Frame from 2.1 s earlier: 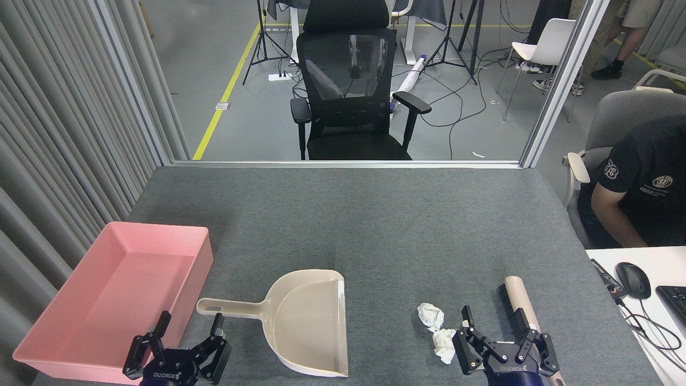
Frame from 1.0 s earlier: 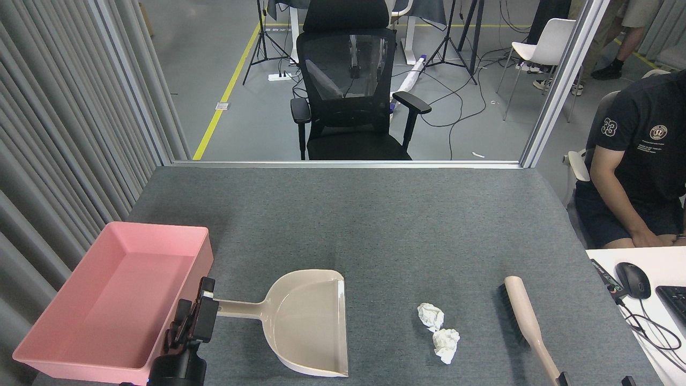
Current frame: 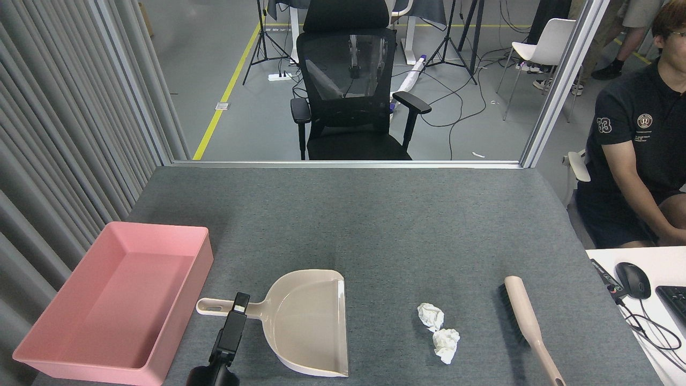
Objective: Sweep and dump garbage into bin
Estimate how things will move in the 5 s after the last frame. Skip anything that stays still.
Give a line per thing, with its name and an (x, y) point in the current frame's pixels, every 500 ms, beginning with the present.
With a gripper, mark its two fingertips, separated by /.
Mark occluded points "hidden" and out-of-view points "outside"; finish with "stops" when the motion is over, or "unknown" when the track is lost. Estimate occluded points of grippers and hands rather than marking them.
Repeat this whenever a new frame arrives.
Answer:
robot's left gripper: (232, 318)/(240, 295) (236, 319)/(244, 297) (236, 318)/(244, 296) (237, 319)/(244, 298) (237, 321)/(245, 300) (237, 321)/(245, 300) (236, 321)/(245, 300) (238, 323)/(246, 302) (253, 337)/(263, 316) (240, 332)/(253, 310) (237, 320)/(250, 297)
robot's right gripper: outside (592, 379)/(541, 374) (578, 377)/(527, 374) (571, 373)/(521, 370) (571, 371)/(526, 368) (567, 369)/(530, 367) (558, 369)/(534, 368) (547, 368)/(540, 368) (541, 365)/(538, 364) (543, 372)/(540, 372) (544, 380)/(541, 380)

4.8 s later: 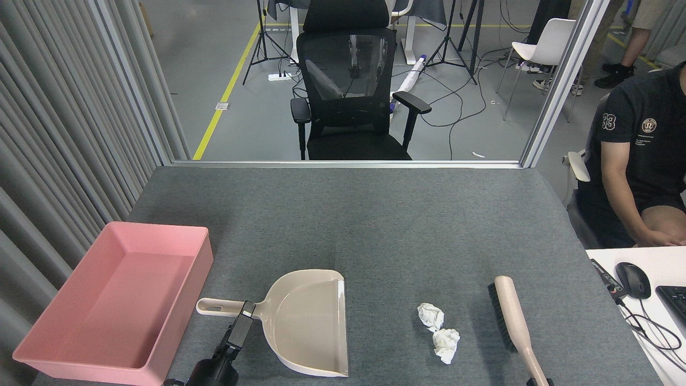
beige dustpan: (298, 320) (298, 320) (298, 319) (298, 318) (298, 317) (297, 316) (297, 319) (297, 317) (288, 280) (225, 243) (107, 242)
beige hand brush: (517, 330) (518, 331) (516, 331) (513, 330) (490, 336) (408, 329) (361, 286) (479, 315) (523, 330) (520, 331) (516, 328)
crumpled white paper ball: (430, 316) (430, 316) (430, 316) (430, 316) (428, 316) (383, 315) (286, 304) (288, 302) (279, 265) (219, 230) (102, 232)
crumpled white paper ball: (445, 344) (445, 344) (445, 344) (445, 344) (442, 344) (392, 343) (328, 342) (329, 339) (323, 299) (265, 256) (151, 252)
robot's left gripper: (235, 327)/(249, 304) (234, 309)/(244, 290) (241, 306)/(246, 295) (245, 308)/(248, 301) (245, 305)/(248, 299) (244, 304)/(247, 298) (243, 310)/(245, 304) (246, 308)/(248, 301) (238, 271)/(239, 265) (174, 244)/(172, 236) (32, 247)/(28, 239)
robot's right gripper: (541, 378)/(539, 378) (544, 380)/(541, 380) (543, 380)/(540, 380) (540, 379)/(537, 379) (521, 384)/(521, 384) (433, 378)/(433, 378) (373, 330)/(373, 330) (496, 363)/(496, 363) (548, 385)/(548, 385) outside (542, 383)/(542, 383)

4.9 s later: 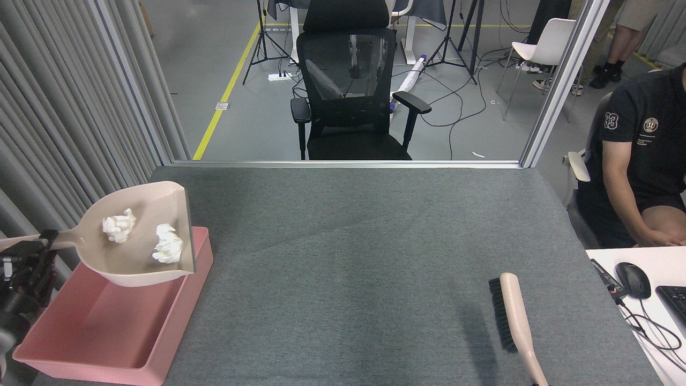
beige dustpan: (123, 235) (58, 262) (40, 267) (45, 260) (47, 249) (70, 227) (173, 237) (272, 297) (290, 312) (302, 313) (319, 314)
crumpled white paper ball: (119, 225) (51, 251) (33, 255) (66, 254) (120, 265) (170, 286) stops
crumpled white paper ball: (167, 244) (103, 273) (86, 280) (89, 283) (107, 295) (132, 314) stops
robot's left gripper: (59, 243)/(55, 235) outside outside outside outside outside (103, 211)/(103, 204) (231, 275)/(234, 270) (244, 292)/(248, 287) (237, 282)/(239, 276) (267, 297)/(269, 290)
robot's right gripper: (542, 384)/(542, 384) (541, 383)/(541, 383) (541, 380)/(541, 380) (541, 381)/(541, 381) (543, 384)/(543, 384) outside outside stops

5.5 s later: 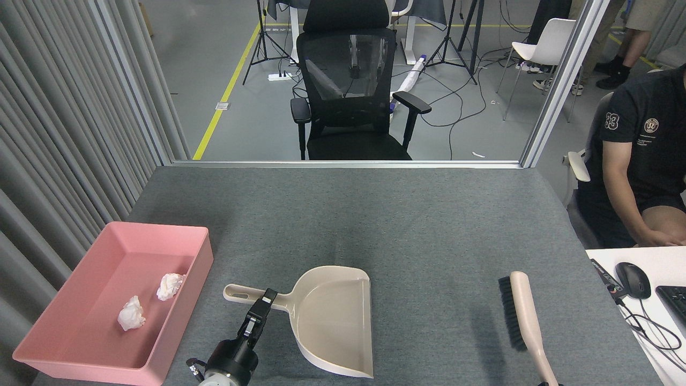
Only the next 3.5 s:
beige hand brush: (525, 326) (523, 326) (524, 326) (524, 328) (517, 341) stops
robot's left gripper: (269, 304)/(273, 291) (266, 315)/(274, 291) (253, 326)/(263, 302) (223, 350)/(236, 329) (211, 337)/(223, 322) (190, 322)/(202, 310) (151, 298)/(175, 292) (154, 279)/(199, 281)
robot's right gripper: (552, 383)/(552, 383) (554, 382)/(545, 381) (554, 383)/(542, 382) (562, 383)/(537, 379) (578, 380)/(532, 374) (591, 356)/(544, 352) (579, 317)/(532, 314) (541, 299)/(493, 298)

